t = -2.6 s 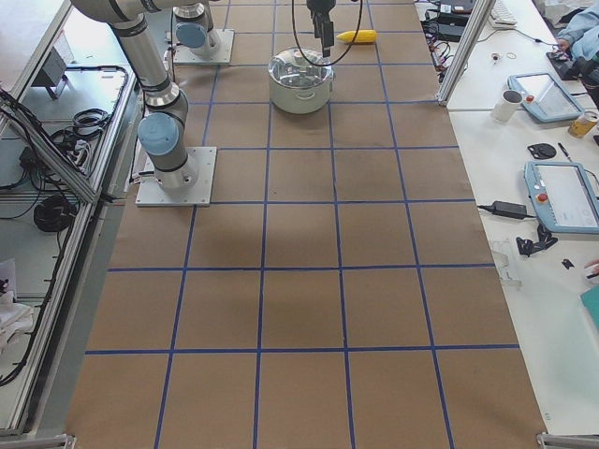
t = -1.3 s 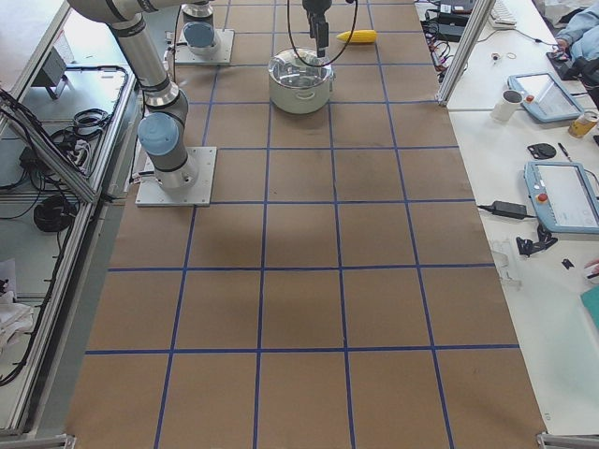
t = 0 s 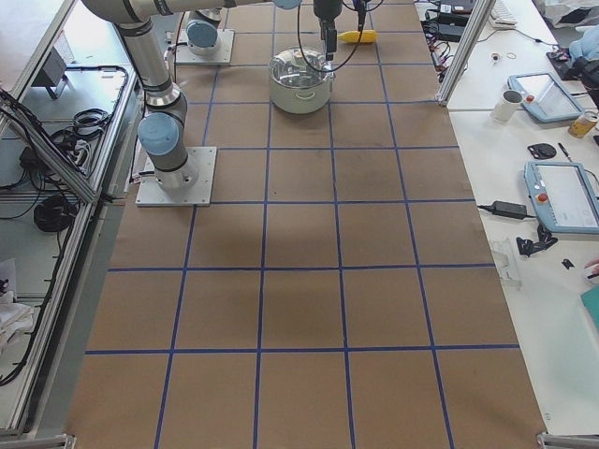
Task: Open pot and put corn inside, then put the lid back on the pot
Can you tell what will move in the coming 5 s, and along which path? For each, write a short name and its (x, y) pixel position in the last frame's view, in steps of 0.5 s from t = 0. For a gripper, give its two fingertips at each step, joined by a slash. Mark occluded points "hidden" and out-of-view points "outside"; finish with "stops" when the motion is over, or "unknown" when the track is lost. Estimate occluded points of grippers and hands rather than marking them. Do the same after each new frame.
glass pot lid: (300, 66) (300, 66) (300, 66) (300, 66) (300, 66) (300, 66) (300, 66) (303, 64) (309, 67) (321, 90) (325, 103)
yellow corn cob: (358, 37) (358, 36) (358, 34) (356, 21) (353, 8) (351, 0) (352, 2) (352, 1) (347, 4) (320, 23) (309, 38)
robot's left gripper: (358, 23)/(358, 33) (354, 33)/(356, 42) (354, 36)/(355, 41) (350, 19)/(352, 24) (347, 3)/(348, 7) (348, 3)/(350, 7) (350, 6)/(351, 10) (350, 4)/(351, 8) (348, 5)/(349, 9) (336, 24)/(336, 28) (311, 54)/(312, 58)
robot's right gripper: (327, 40)/(331, 58) (326, 37)/(328, 54) (314, 44)/(314, 60) (307, 50)/(306, 65) (303, 52)/(301, 66) (301, 53)/(299, 66) (300, 56)/(300, 65) (302, 54)/(301, 62) (308, 51)/(308, 60) (320, 72)/(322, 82) (326, 100)/(329, 110)

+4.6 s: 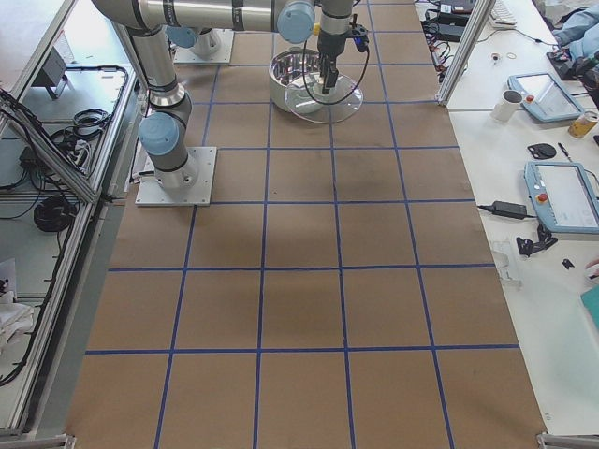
glass pot lid: (324, 96) (325, 105) (326, 113) (327, 118) (327, 117) (325, 109) (323, 95) (317, 83) (311, 71) (304, 59) (303, 58)
yellow corn cob: (314, 28) (307, 42) (301, 56) (297, 68) (300, 78) stops
robot's left gripper: (330, 32)/(330, 36) (305, 60)/(306, 64) (293, 67)/(293, 72) (294, 70)/(294, 75) (295, 66)/(295, 75) (301, 52)/(302, 64) (325, 9)/(326, 22) outside outside stops
robot's right gripper: (322, 80)/(325, 90) (326, 103)/(330, 113) (326, 104)/(330, 115) (326, 104)/(329, 115) (326, 102)/(330, 113) (326, 100)/(330, 111) (324, 85)/(326, 95) (312, 58)/(312, 67) (304, 43)/(304, 51) stops

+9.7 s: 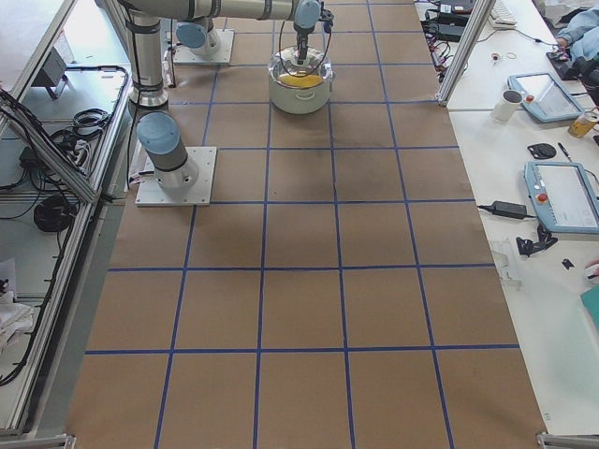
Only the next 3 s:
robot's right gripper: (300, 56)/(300, 64) (302, 54)/(302, 64) (319, 42)/(322, 58) (329, 37)/(335, 56) (329, 45)/(336, 64) (330, 44)/(336, 63) (329, 41)/(333, 59)

